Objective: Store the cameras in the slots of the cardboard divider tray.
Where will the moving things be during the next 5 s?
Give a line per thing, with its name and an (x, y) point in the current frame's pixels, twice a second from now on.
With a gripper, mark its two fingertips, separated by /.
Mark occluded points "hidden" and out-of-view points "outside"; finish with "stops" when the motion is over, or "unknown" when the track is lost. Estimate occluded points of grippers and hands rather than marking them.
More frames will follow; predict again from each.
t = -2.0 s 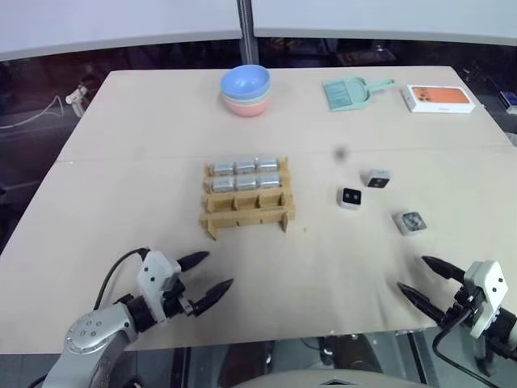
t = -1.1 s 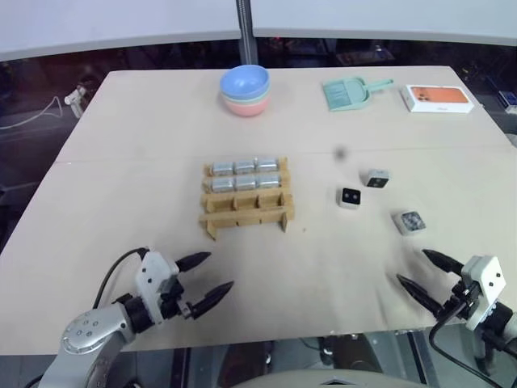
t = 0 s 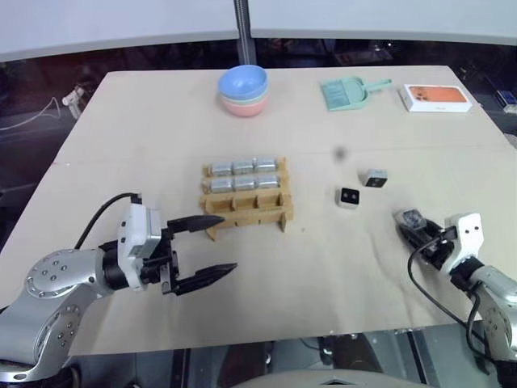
small silver cube camera: (411, 221) (359, 209) (275, 213) (275, 216) (275, 218) (258, 198) (237, 172) (228, 195) (231, 188) (219, 195) (224, 198)
left gripper: (225, 219)/(238, 264) (229, 205)/(245, 235) (260, 213)/(272, 240) (262, 214)/(270, 233) (263, 216)/(268, 227) (248, 194)/(251, 203) (227, 162)/(229, 175) (221, 188)/(221, 196) (225, 183)/(227, 191) (213, 186)/(212, 195) (220, 191)/(218, 200)
right gripper: (422, 218)/(399, 226) (368, 200)/(351, 219) (273, 195)/(276, 228) (279, 194)/(280, 233) (286, 193)/(283, 238) (355, 206)/(347, 253) (437, 226)/(427, 273) (441, 231)/(433, 286) (442, 233)/(431, 285) (442, 235)/(427, 286) (441, 234)/(426, 285)

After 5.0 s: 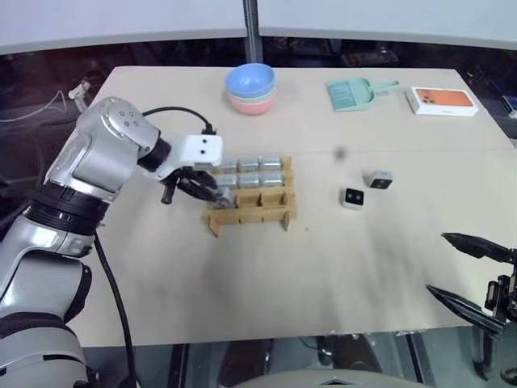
small silver cube camera: (224, 198) (225, 202) (225, 203) (222, 203) (220, 204) (219, 204) (218, 204) (216, 205) (212, 206) stops
small silver cube camera: (381, 180) (381, 180) (380, 180) (378, 179) (376, 178) (374, 178) (372, 177) (345, 175) (281, 172) (238, 180) (236, 194)
left gripper: (220, 191)/(218, 200) (221, 190)/(217, 213) (214, 169)/(214, 206) (203, 150)/(209, 193) (197, 143)/(207, 188) (200, 150)/(210, 197) (203, 156)/(212, 205) (195, 160)/(205, 207) (169, 161)/(181, 205) (144, 179)/(157, 220) (142, 185)/(155, 227)
right gripper: (441, 234)/(426, 285) (442, 234)/(425, 284) (427, 213)/(406, 253) (410, 187)/(384, 213) (398, 164)/(370, 181) (390, 166)/(371, 180) (381, 167)/(373, 179) (352, 166)/(349, 178) (287, 160)/(287, 175) (245, 166)/(245, 183) (242, 180)/(245, 196)

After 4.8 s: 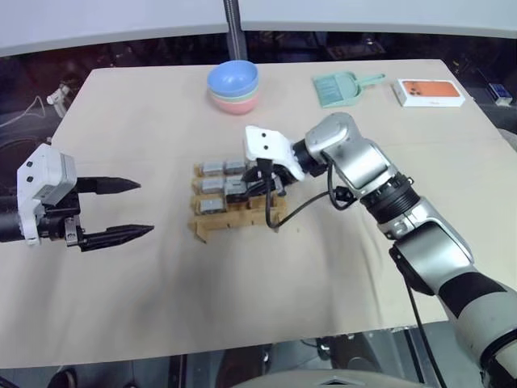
small silver cube camera: (236, 192) (237, 196) (239, 203) (241, 205) (240, 206) (238, 206) (238, 206) hidden (239, 205) stops
small silver cube camera: (343, 196) (343, 196) (343, 196) (345, 197) (344, 198) (342, 198) (305, 186) (267, 183) (262, 188) stops
left gripper: (141, 186)/(154, 227) (142, 184)/(155, 226) (142, 183)/(154, 226) (147, 182)/(159, 224) (157, 179)/(166, 221) (166, 176)/(174, 218) (215, 181)/(222, 211) (256, 189)/(264, 202) (259, 185)/(267, 195) (255, 183)/(263, 194) (255, 183)/(260, 190)
right gripper: (242, 178)/(244, 195) (243, 183)/(245, 199) (245, 191)/(248, 207) (259, 159)/(260, 189) (293, 164)/(290, 193) (331, 181)/(325, 204) (307, 173)/(306, 199) (267, 168)/(270, 197) (261, 171)/(266, 199) (265, 171)/(271, 199) (265, 171)/(272, 199)

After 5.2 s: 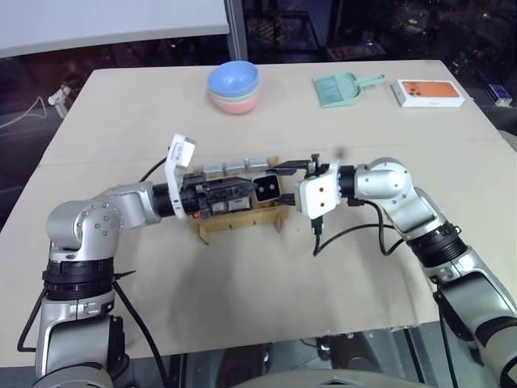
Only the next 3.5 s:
small silver cube camera: (213, 209) (213, 209) (223, 204) (223, 204) (220, 205) stops
small silver cube camera: (239, 205) (239, 205) (250, 202) (250, 202) (245, 203) stops
small silver cube camera: (267, 188) (273, 192) (283, 178) (273, 189) (269, 197) stops
left gripper: (255, 183)/(258, 187) (262, 187)/(265, 190) (272, 170)/(276, 177) (267, 182)/(270, 191) (265, 188)/(263, 198) (255, 179)/(257, 193) (245, 170)/(251, 187) (224, 174)/(233, 196)
right gripper: (266, 171)/(272, 200) (264, 162)/(271, 208) (370, 192)/(360, 236) (408, 215)/(398, 262) (408, 210)/(394, 255) (408, 207)/(394, 251) (407, 203)/(393, 247) (408, 200)/(393, 240)

